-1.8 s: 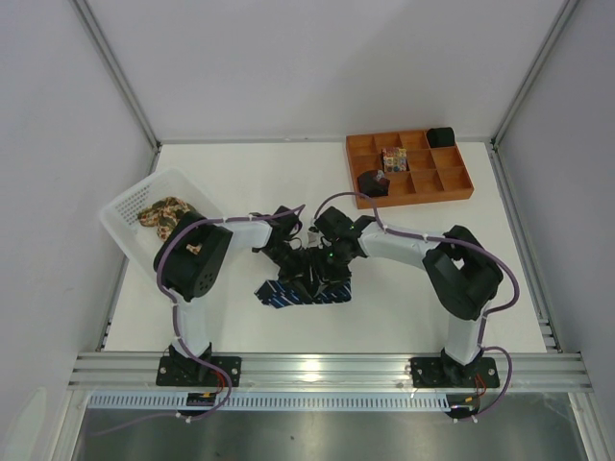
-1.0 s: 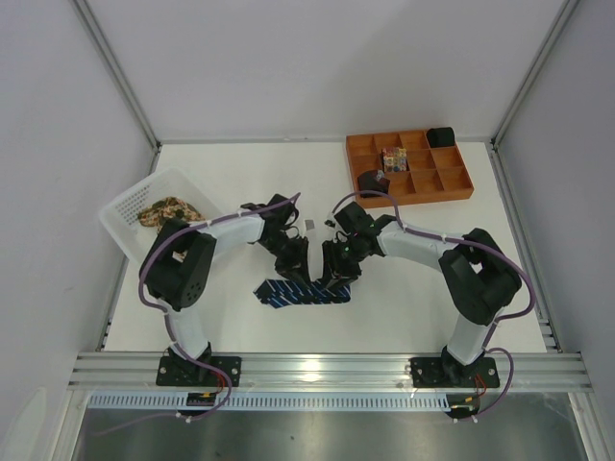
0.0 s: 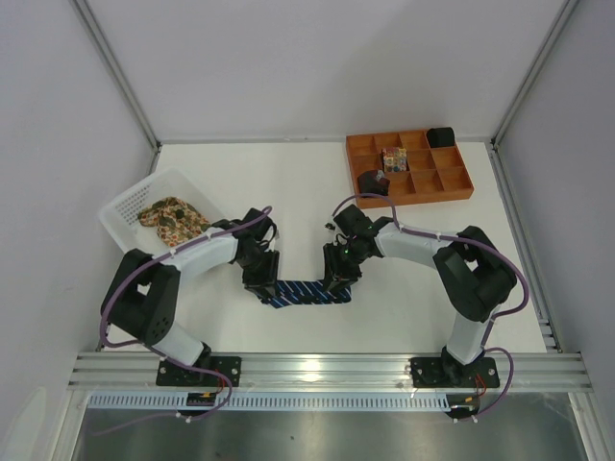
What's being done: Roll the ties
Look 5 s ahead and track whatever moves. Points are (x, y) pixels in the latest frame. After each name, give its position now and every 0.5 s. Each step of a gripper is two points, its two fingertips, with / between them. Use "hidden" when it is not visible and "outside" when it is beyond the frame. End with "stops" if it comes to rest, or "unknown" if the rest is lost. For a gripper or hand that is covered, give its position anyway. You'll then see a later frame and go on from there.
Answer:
robot's left gripper: (267, 296)/(276, 296) (272, 301)/(278, 301) (276, 297)/(276, 297) (279, 280)/(279, 280) (276, 278)/(276, 278) (271, 274)/(273, 274) (266, 256)/(278, 257) (311, 271)/(313, 270) (326, 281)/(328, 280) (327, 282)/(329, 282) (325, 287)/(327, 286)
robot's right gripper: (324, 290)/(331, 290) (325, 290)/(331, 290) (326, 289)/(332, 289) (327, 288)/(333, 288) (327, 290)/(333, 290) (327, 289)/(332, 290) (327, 289)/(332, 289) (327, 286)/(332, 286) (341, 268)/(354, 272) (343, 284)/(359, 291) (338, 287)/(351, 295)

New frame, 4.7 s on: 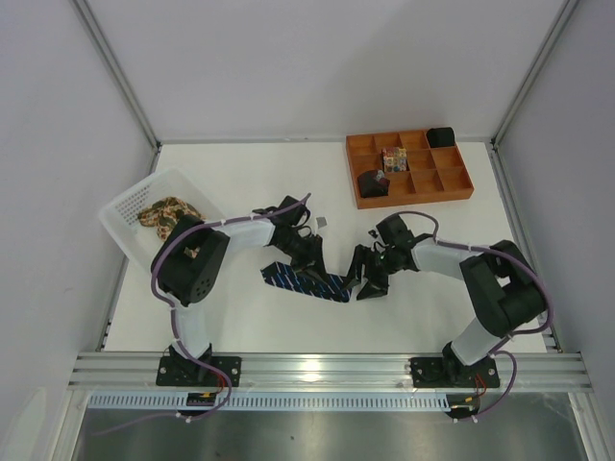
navy striped tie: (307, 282) (306, 284) (305, 284) (304, 286) (304, 286) (305, 286) (308, 290) (322, 295) (326, 298) stops
robot's left gripper: (326, 284)/(328, 283) (323, 289)/(325, 288) (322, 290)/(324, 289) (323, 291)/(325, 290) (323, 291)/(325, 291) (323, 292)/(325, 291) (328, 293)/(330, 293) (342, 298)/(344, 298) (346, 299)/(348, 298) (341, 302)/(343, 302) (342, 301)/(343, 301)
robot's right gripper: (342, 288)/(357, 296) (332, 287)/(344, 294) (333, 290)/(341, 294) (332, 287)/(342, 292) (333, 292)/(345, 299) (333, 296)/(341, 300) (336, 293)/(343, 296) (354, 301)/(361, 302) (355, 297)/(362, 297) stops

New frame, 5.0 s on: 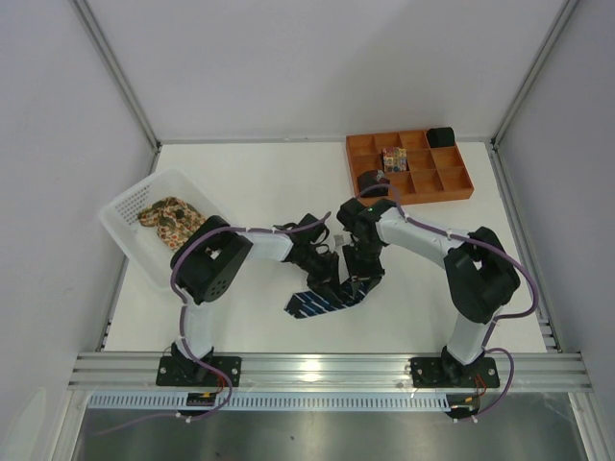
navy striped tie: (329, 299) (324, 302) (319, 303) (312, 308) (310, 309) (313, 311) (317, 308) (318, 308) (317, 306) (314, 299) (311, 296)
robot's left gripper: (342, 301)/(343, 301) (345, 301)/(345, 301) (336, 305)/(338, 304) (320, 309)/(324, 308) (307, 313)/(307, 313) (311, 314)/(311, 314) (316, 309)/(316, 309) (315, 309)/(315, 309) (315, 308)/(315, 308) (311, 304)/(313, 303) (305, 293)/(310, 293)
robot's right gripper: (355, 295)/(362, 294) (343, 299)/(351, 298) (342, 305)/(349, 303) (338, 306)/(345, 305) (336, 304)/(343, 302) (339, 302)/(346, 300) (339, 303)/(346, 299) (335, 303)/(351, 296) (329, 299)/(349, 289) (337, 273)/(344, 275) (334, 274)/(337, 275)

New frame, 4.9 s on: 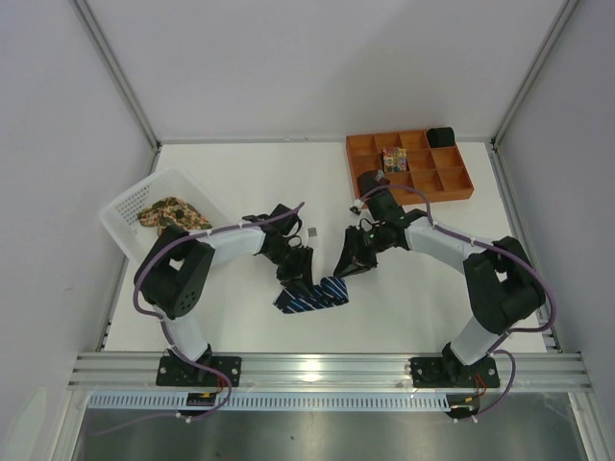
robot's left gripper: (307, 294)/(313, 294) (295, 306)/(297, 306) (297, 308)/(298, 308) (297, 308)/(299, 308) (297, 308)/(299, 308) (302, 296)/(307, 295) (310, 296)/(318, 293) (315, 295)/(321, 292) (314, 298)/(320, 296) (313, 300)/(318, 297) (311, 303)/(316, 300)
robot's right gripper: (335, 274)/(337, 275) (334, 281)/(337, 282) (324, 292)/(325, 292) (319, 294)/(320, 294) (321, 286)/(324, 287) (337, 269)/(350, 273) (339, 278)/(352, 282) (338, 287)/(352, 293) (333, 287)/(348, 294) (330, 285)/(345, 293) (320, 288)/(336, 294)

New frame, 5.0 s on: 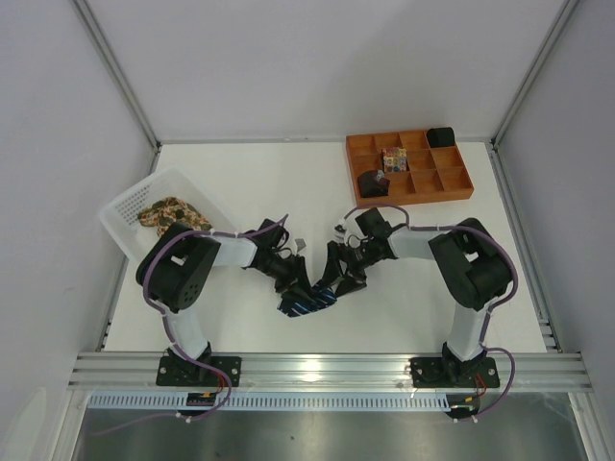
navy striped tie: (307, 301) (307, 302) (307, 302) (307, 302) (310, 294) (325, 265) (368, 205) (406, 188) (411, 186) (419, 183) (420, 183)
robot's left gripper: (311, 303)/(316, 300) (309, 304)/(314, 301) (309, 304)/(314, 301) (308, 304)/(312, 301) (306, 305)/(313, 300) (296, 268)/(307, 264) (290, 270)/(301, 267) (290, 275)/(301, 271) (291, 279)/(302, 275) (291, 283)/(301, 279) (290, 287)/(300, 283)
robot's right gripper: (319, 289)/(335, 295) (312, 294)/(328, 298) (312, 294)/(324, 297) (314, 297)/(320, 298) (315, 296)/(321, 298) (329, 259)/(335, 259) (364, 196)/(371, 195) (414, 186)/(422, 185) (417, 181)/(424, 180) (427, 181)/(434, 180) (429, 183)/(437, 181)

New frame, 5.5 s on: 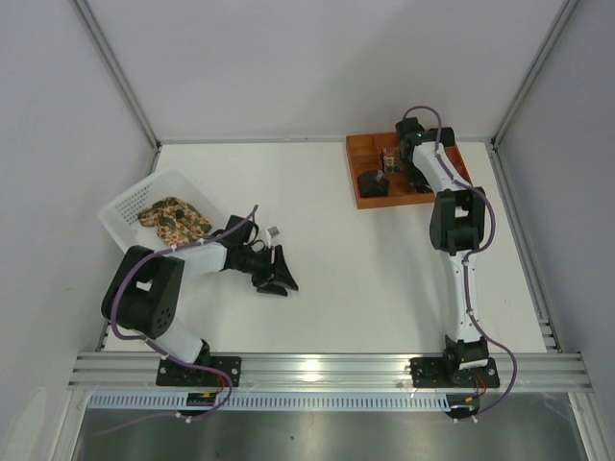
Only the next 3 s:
robot's right gripper: (425, 188)/(432, 186) (428, 188)/(435, 185) (428, 188)/(435, 186) (423, 187)/(437, 183) (418, 185)/(436, 181) (417, 178)/(439, 175) (418, 197)/(452, 204)

